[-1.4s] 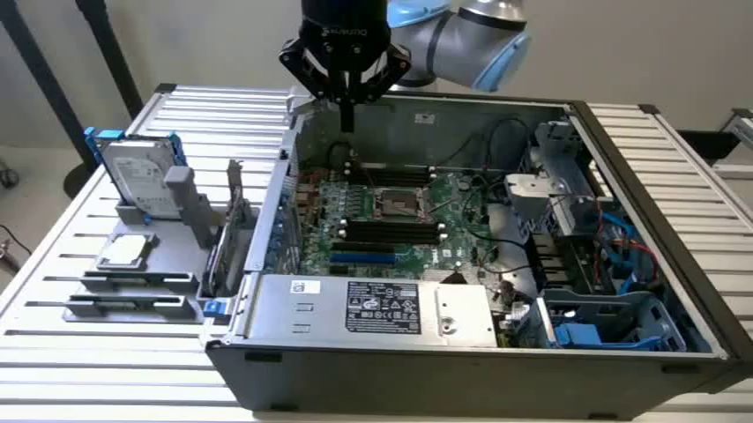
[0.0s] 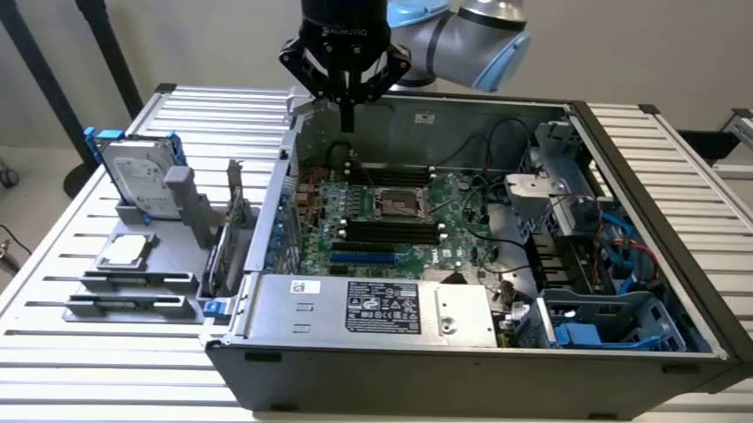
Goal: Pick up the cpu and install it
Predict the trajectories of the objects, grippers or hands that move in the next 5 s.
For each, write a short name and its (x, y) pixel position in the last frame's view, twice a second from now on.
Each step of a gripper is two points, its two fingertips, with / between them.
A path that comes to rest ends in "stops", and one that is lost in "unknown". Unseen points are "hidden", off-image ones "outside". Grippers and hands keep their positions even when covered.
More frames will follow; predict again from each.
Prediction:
gripper: (347, 128)/(346, 128) (330, 128)/(330, 128) (310, 127)/(309, 127) (290, 128)/(289, 128) (270, 128)/(269, 128) (249, 128)/(249, 128) (230, 128)/(229, 128) (209, 128)/(209, 128) (189, 128)/(189, 128) (169, 128)/(169, 128) (150, 129)/(149, 128)

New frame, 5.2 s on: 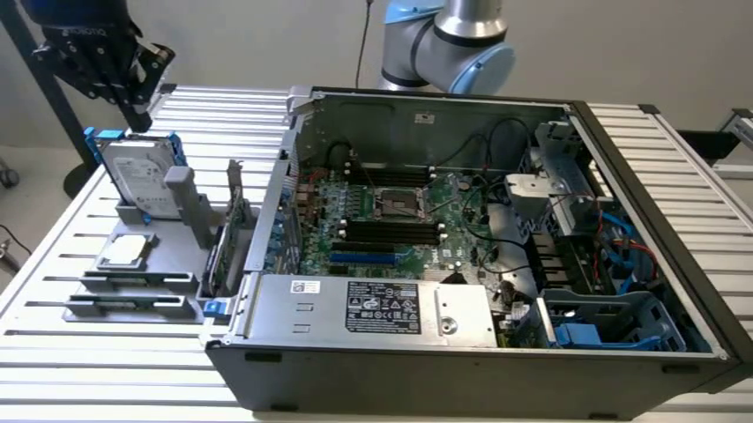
gripper: (142, 129)/(141, 129) (123, 131)/(123, 131) (105, 134)/(104, 134) (86, 137)/(86, 137) (81, 138)/(81, 138) (81, 138)/(81, 138) (81, 138)/(81, 138) (85, 139)/(77, 138) (95, 139)/(66, 137) (100, 139)/(57, 136) (105, 144)/(54, 141)

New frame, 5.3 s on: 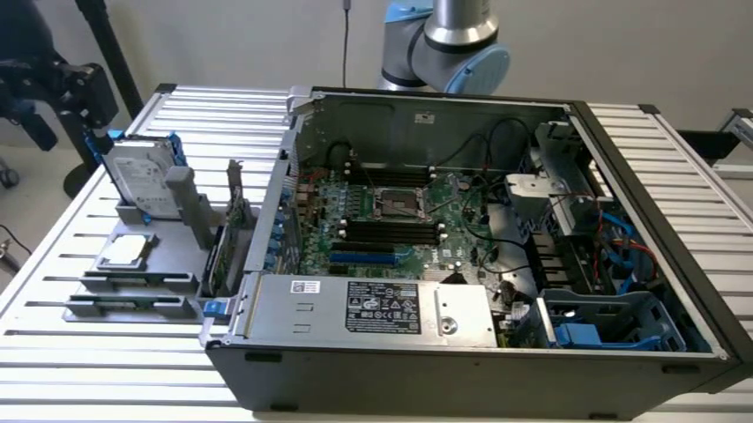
gripper: (106, 150)/(55, 146) (107, 159)/(55, 155) (107, 168)/(55, 165) (110, 174)/(59, 172) (114, 180)/(63, 177) (117, 185)/(67, 183) (120, 190)/(71, 189) (124, 195)/(74, 194) (127, 200)/(78, 200) (130, 204)/(81, 205) (133, 209)/(84, 210)

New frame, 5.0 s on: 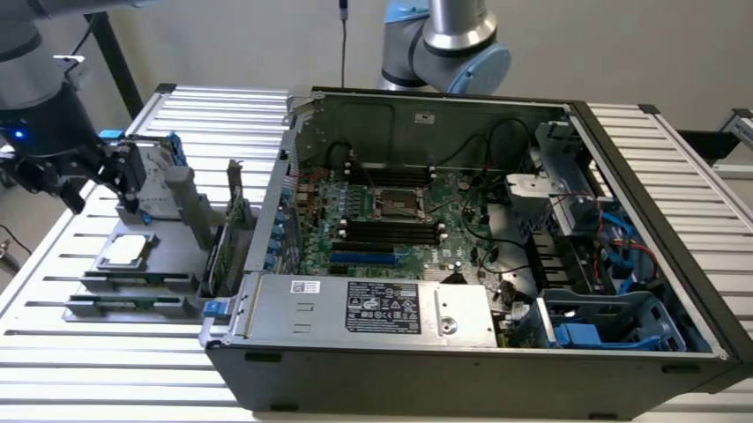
gripper: (133, 209)/(84, 210) (135, 213)/(87, 215) (138, 218)/(90, 219) (139, 224)/(92, 225) (140, 231)/(94, 232) (142, 237)/(96, 238) (144, 242)/(98, 243) (144, 243)/(99, 243) (145, 244)/(100, 244) stops

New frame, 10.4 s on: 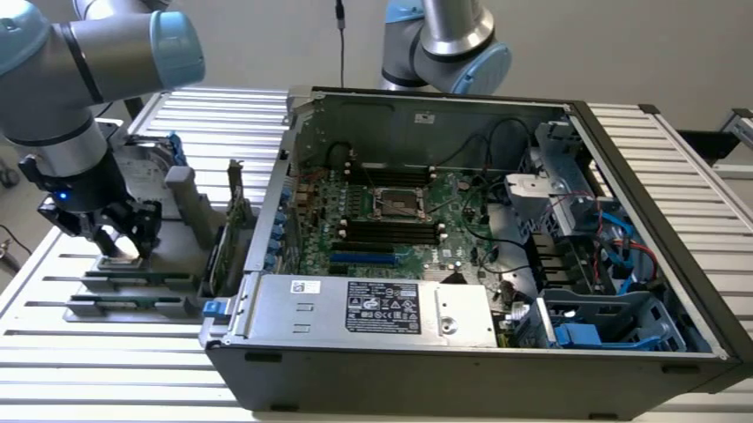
silver square CPU: (125, 249) (125, 249) (125, 249) (125, 249) (121, 242) (117, 236) (113, 229) (110, 222) (110, 211) (112, 197) (113, 189)
gripper: (146, 253)/(112, 251) (145, 253)/(113, 251) (145, 253)/(113, 251) (145, 253)/(113, 251) (144, 252)/(112, 250) (142, 247)/(109, 245) (136, 238)/(102, 236) (130, 227)/(95, 225) (125, 216)/(89, 213) (128, 204)/(92, 201) (138, 191)/(100, 188)

